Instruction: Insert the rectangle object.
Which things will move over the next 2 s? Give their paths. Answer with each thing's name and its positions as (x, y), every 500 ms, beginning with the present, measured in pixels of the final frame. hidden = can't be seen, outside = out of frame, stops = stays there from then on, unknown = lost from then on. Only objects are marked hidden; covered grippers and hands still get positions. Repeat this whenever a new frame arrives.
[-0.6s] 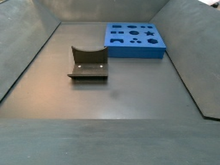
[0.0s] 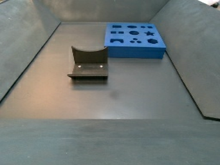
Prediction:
light blue rectangular peg: hidden hidden hidden (118, 5) (118, 10)

